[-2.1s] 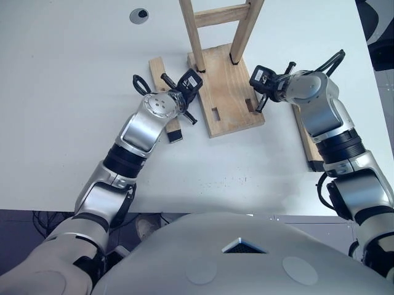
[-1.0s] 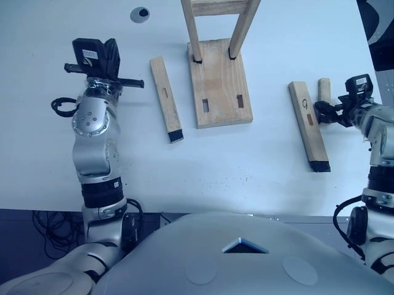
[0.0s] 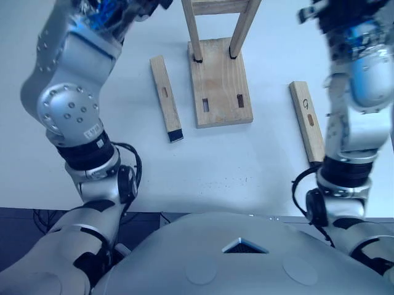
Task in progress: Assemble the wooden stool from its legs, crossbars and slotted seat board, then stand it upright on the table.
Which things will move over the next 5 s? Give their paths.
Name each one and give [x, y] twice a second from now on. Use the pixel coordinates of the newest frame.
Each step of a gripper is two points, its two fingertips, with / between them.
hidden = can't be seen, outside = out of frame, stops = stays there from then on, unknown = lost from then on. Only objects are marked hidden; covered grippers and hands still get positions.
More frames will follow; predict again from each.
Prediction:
short wooden crossbar: hidden hidden hidden hidden [214, 7] [211, 8] [196, 13] [167, 23] [143, 72] [149, 75] [143, 70]
left gripper: outside outside outside outside outside outside outside [141, 0]/[159, 0] [123, 45]/[134, 44] [127, 49]/[136, 48] [126, 45]/[135, 44]
right gripper: outside [249, 0]/[222, 0] [238, 0]/[215, 0] [236, 0]/[204, 4] [239, 0]/[196, 12] [223, 2]/[201, 14] [218, 17]/[198, 36] [226, 37]/[208, 60] [257, 38]/[237, 56] [256, 42]/[235, 60] [252, 43]/[232, 61]

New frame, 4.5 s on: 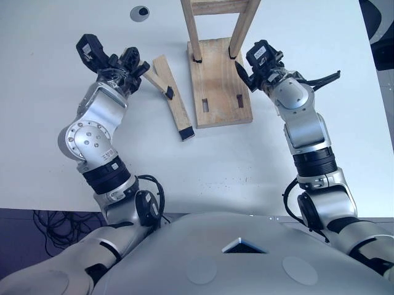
wooden leg with black tip: [174, 98] [162, 94] [150, 90] [144, 90] [124, 65] [101, 34] [96, 11] [158, 22] [220, 32] [275, 42] [283, 47]
short wooden crossbar: [150, 75] [143, 69] [136, 64] [130, 63] hidden hidden hidden hidden hidden [246, 13] [246, 30]
left gripper: [127, 49]/[136, 48] [126, 45]/[135, 44] [124, 41]/[134, 40] [122, 61]/[138, 63] outside outside outside outside outside [195, 68]/[212, 88] [190, 66]/[211, 87]
right gripper: [255, 42]/[235, 61] [252, 43]/[232, 61] [249, 43]/[229, 62] [248, 43]/[229, 62] outside outside outside outside outside outside [304, 0]/[296, 0]

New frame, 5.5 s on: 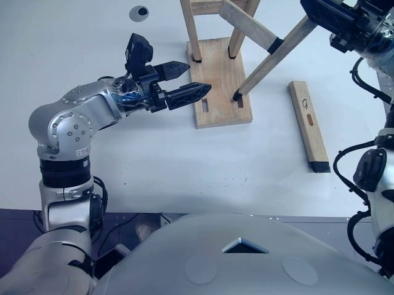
slotted wooden seat board with two attached legs: [219, 66] [220, 66] [221, 65] [221, 65] [220, 64] [214, 62] [208, 60] [209, 59] [212, 56] stops
wooden leg with black tip: [285, 45] [286, 45] [288, 43] [290, 42] [291, 46] [289, 44] [279, 42] [276, 43] [276, 39] stops
short wooden crossbar: [250, 26] [250, 27] [253, 25] [256, 23] [254, 30] [248, 31] [236, 34] [234, 42] [237, 36] [239, 33] [240, 32]
left gripper: [190, 66]/[212, 87] [189, 63]/[213, 82] [191, 63]/[215, 80] [191, 64]/[215, 80] [192, 63]/[216, 79] [194, 64]/[219, 78] [197, 64]/[219, 75] [203, 72]/[217, 77] [212, 85]/[221, 89] [216, 90]/[221, 93] [215, 89]/[219, 92]
right gripper: [310, 0]/[300, 1] [309, 0]/[299, 4] [310, 0]/[302, 2] [313, 0]/[305, 1] [306, 7]/[301, 14] [297, 16]/[296, 32] [286, 17]/[287, 37] [281, 19]/[284, 39] [284, 10]/[287, 31] [287, 6]/[290, 28] [289, 5]/[292, 27]

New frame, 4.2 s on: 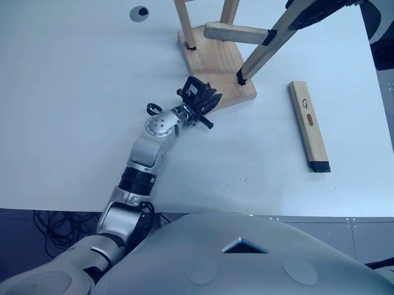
short wooden crossbar: [239, 34] [240, 33] [241, 32] [242, 32] [244, 36] [244, 38] [242, 45] [239, 47] [235, 46] stops
left gripper: [216, 90]/[222, 94] [215, 90]/[220, 93] [214, 89]/[219, 91] [214, 89]/[217, 90] [214, 89]/[217, 90] [214, 89]/[218, 91] [215, 89]/[219, 91] [213, 89]/[217, 91] [211, 89]/[214, 90] [212, 88]/[216, 90] [215, 88]/[218, 90]
right gripper: [286, 7]/[288, 28] [288, 6]/[291, 28] [290, 5]/[293, 27] [292, 5]/[296, 27] [294, 7]/[296, 31] [293, 9]/[295, 33] [289, 11]/[293, 37] [285, 12]/[290, 38] [281, 10]/[286, 37] [276, 7]/[283, 38] [278, 5]/[285, 35]

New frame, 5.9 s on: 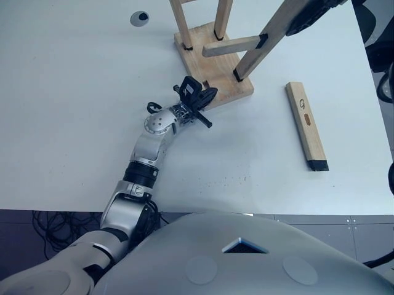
slotted wooden seat board with two attached legs: [211, 53] [212, 50] [214, 48] [215, 46] stops
wooden leg with black tip: [270, 36] [272, 34] [274, 31] [275, 29] [276, 29] stops
short wooden crossbar: [235, 45] [236, 42] [236, 39] [237, 37] [238, 37] stops
wooden leg marked 9: [307, 126] [307, 126] [307, 126] [307, 125] [309, 125] [310, 127] [315, 103] [328, 41] [315, 10] [259, 22] [194, 29]
left gripper: [214, 87]/[218, 89] [215, 85]/[218, 87] [215, 83]/[219, 85] [201, 95]/[205, 97] [168, 110]/[170, 113] [150, 100]/[153, 102] [152, 92]/[156, 93] outside outside outside outside
right gripper: [283, 6]/[286, 35] outside outside outside outside [310, 101]/[290, 107] [314, 106]/[294, 114] outside outside outside [288, 0]/[281, 0]

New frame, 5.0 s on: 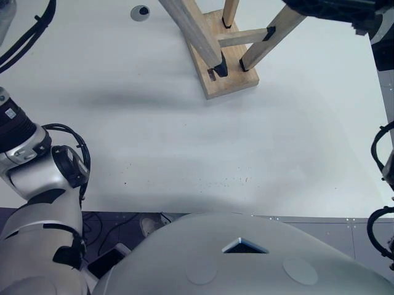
slotted wooden seat board with two attached legs: [217, 47] [216, 48] [211, 51] [203, 56] [203, 57] [204, 56] [206, 56] [208, 55] [212, 54] [213, 53] [218, 53]
wooden leg with black tip: [278, 30] [277, 31] [272, 34] [270, 40] [271, 41] [270, 43] [272, 43] [274, 43] [278, 44] [281, 44] [288, 42]
short wooden crossbar: [241, 38] [239, 39] [233, 45] [226, 58] [227, 59] [227, 60] [228, 60] [230, 60] [232, 59] [234, 59] [239, 59]
wooden leg marked 9: [194, 29] [186, 28] [170, 31] [157, 44] [158, 47] [171, 49] [179, 52] [182, 49] [185, 48] [186, 47] [192, 47]
left gripper: outside outside outside [120, 0]/[140, 0] [129, 1]/[149, 6] [174, 6]/[182, 31] [188, 15]/[195, 43] [193, 14]/[199, 41] [195, 14]/[202, 40] [197, 15]/[203, 40] [204, 14]/[210, 41]
right gripper: [288, 0]/[281, 0] [293, 0]/[286, 1] [284, 0]/[278, 7] [277, 3]/[272, 21] [278, 6]/[274, 25] [278, 10]/[273, 29] [279, 13]/[274, 31] [283, 14]/[276, 31] [277, 23]/[269, 44] [279, 19]/[268, 50] outside

